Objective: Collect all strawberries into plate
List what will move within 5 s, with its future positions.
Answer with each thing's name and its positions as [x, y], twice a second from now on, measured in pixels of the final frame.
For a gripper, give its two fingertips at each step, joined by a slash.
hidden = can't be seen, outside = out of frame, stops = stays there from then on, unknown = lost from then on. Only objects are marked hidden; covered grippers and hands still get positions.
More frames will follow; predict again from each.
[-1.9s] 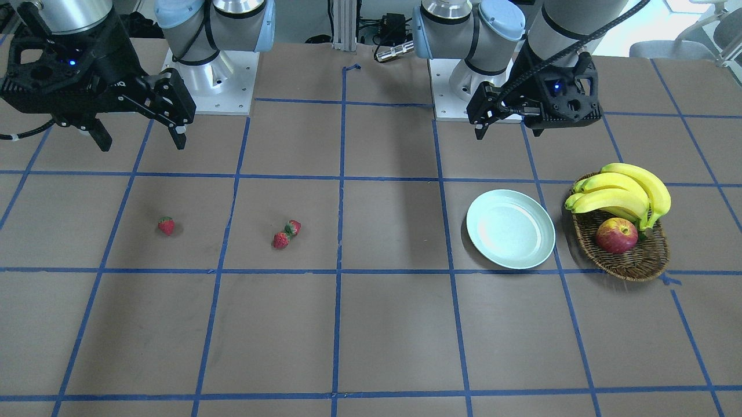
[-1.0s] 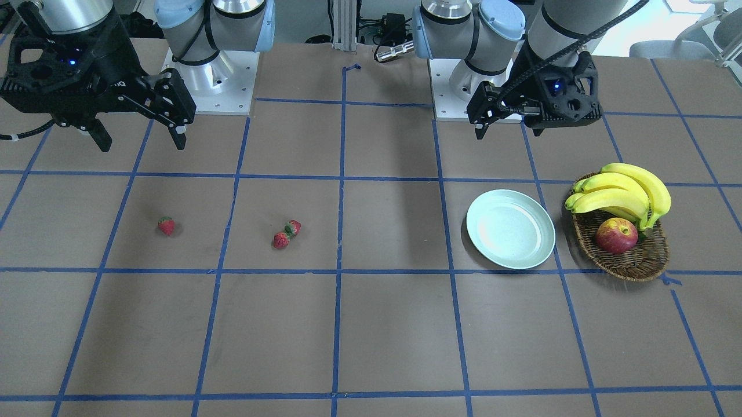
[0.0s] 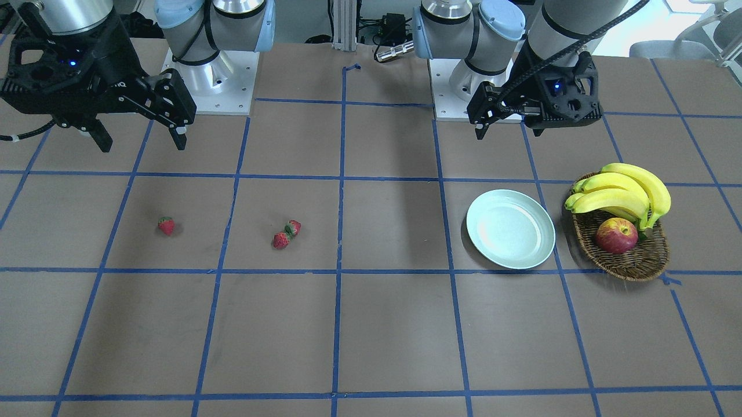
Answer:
red strawberry: [293, 228] [293, 228] [293, 228] [293, 228] [293, 228] [293, 228] [297, 227] [328, 225] [374, 221] [385, 220] [385, 220]
robot's right gripper: [181, 146]/[112, 148] [189, 146]/[121, 148] [274, 206]/[221, 209] [310, 227]/[269, 221] [312, 229]/[275, 219] [309, 233]/[279, 223] [301, 233]/[289, 229] [361, 220]/[348, 216] [391, 220]/[377, 217] [386, 225]/[351, 218] [294, 227]/[253, 217]

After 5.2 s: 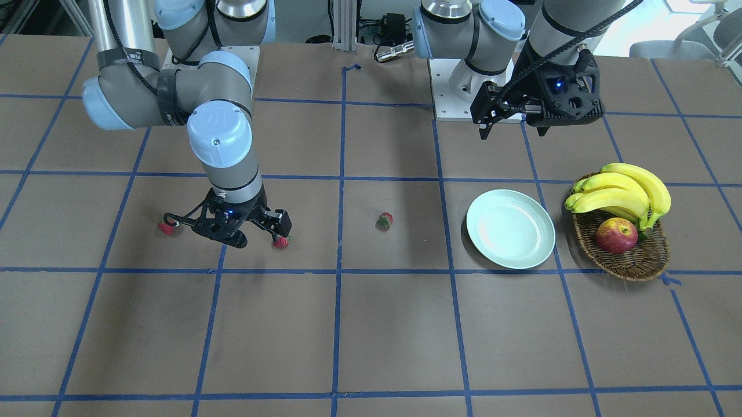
red strawberry: [281, 240] hidden hidden hidden [325, 227] hidden hidden hidden [357, 215] stops
robot's right gripper: [278, 237]/[238, 224] [285, 257]/[253, 236] [289, 253]/[263, 233] [288, 246]/[276, 237] [322, 235]/[310, 230] [361, 217]/[347, 217] [367, 218]/[347, 219] [327, 230]/[285, 232] [201, 231]/[156, 236] [181, 223]/[139, 230] [182, 228]/[140, 235]

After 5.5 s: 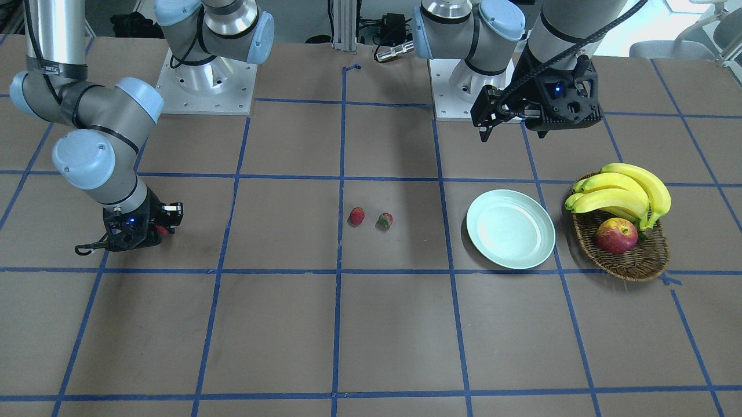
red strawberry: [162, 229] [200, 229] hidden hidden hidden hidden [371, 239] stops
robot's left gripper: [536, 135]/[485, 139] [536, 135]/[484, 139] [535, 135]/[484, 139] [536, 135]/[484, 139] [536, 135]/[484, 139] [536, 135]/[484, 139] [536, 135]/[484, 139] [534, 137]/[483, 141] [530, 149]/[480, 153] [525, 160]/[476, 165] [494, 191]/[449, 198]
robot's right gripper: [175, 230]/[156, 233] [187, 231]/[173, 232] [299, 231]/[285, 230] [367, 237]/[354, 235] [379, 238]/[366, 236] [381, 230]/[354, 228] [323, 217]/[275, 215] [174, 172]/[110, 176] [138, 108]/[66, 115] [158, 127]/[87, 124] [153, 133]/[79, 130]

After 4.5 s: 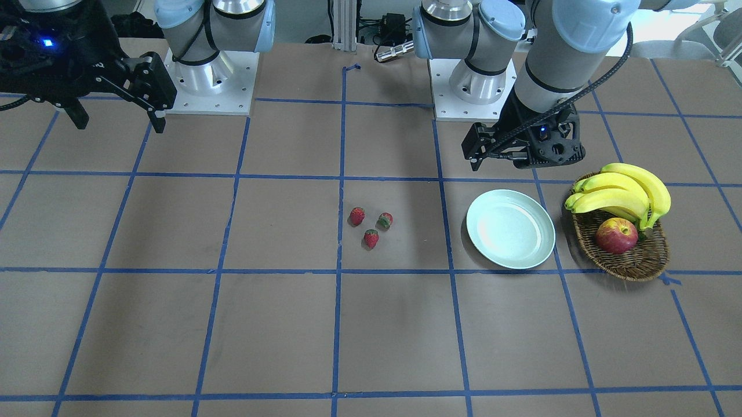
red strawberry: [371, 239] [371, 239] [371, 239] hidden hidden hidden hidden hidden [497, 251] [526, 237] [527, 237]
robot's left gripper: [524, 162]/[475, 167] [491, 193]/[445, 200] [438, 213]/[396, 220] [407, 227]/[367, 233] [393, 234]/[353, 239] [381, 239]/[357, 241] [376, 244]/[363, 244] [422, 257]/[406, 258] [503, 251]/[487, 252] [533, 235]/[519, 236] [532, 235]/[518, 236]
robot's right gripper: [158, 128]/[87, 124] [153, 133]/[79, 130] [151, 132]/[76, 129] [151, 132]/[76, 129] [145, 133]/[69, 128] [144, 132]/[67, 127] [144, 132]/[68, 126] [145, 132]/[69, 127] [170, 134]/[99, 135] stops

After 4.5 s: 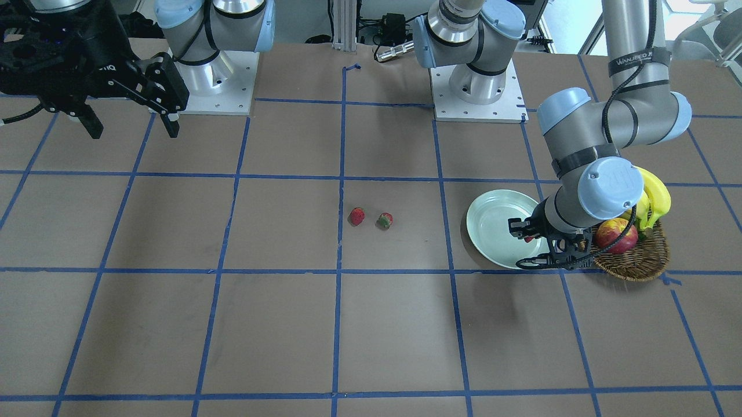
robot's left gripper: [533, 235]/[519, 235] [531, 235]/[518, 236] [546, 239]/[507, 240] [489, 234]/[447, 240] [434, 225]/[393, 228] [416, 222]/[379, 224] [408, 221]/[373, 222] [399, 221]/[378, 222] [409, 232]/[396, 233] [490, 241]/[475, 242] [518, 234]/[504, 234]

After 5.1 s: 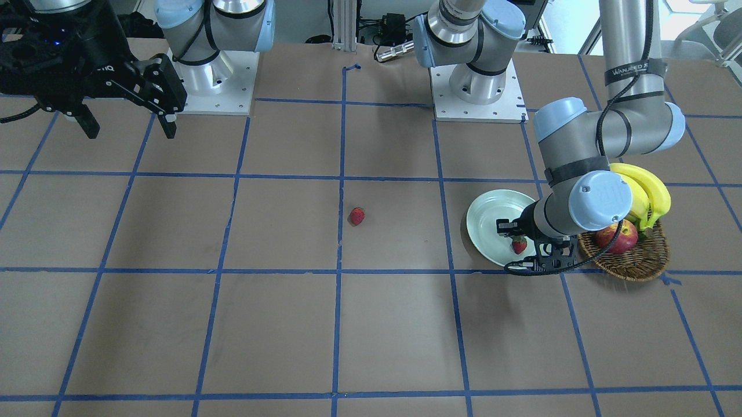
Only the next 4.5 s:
red strawberry: [357, 215] [357, 215] [357, 215] hidden hidden hidden hidden hidden [411, 225] [485, 231]
robot's left gripper: [519, 233]/[505, 233] [523, 223]/[509, 223] [537, 230]/[499, 232] [471, 229]/[429, 232] [396, 220]/[356, 223] [381, 218]/[344, 219] [367, 215]/[342, 216] [361, 219]/[348, 219] [422, 228]/[407, 230] [492, 228]/[477, 230]

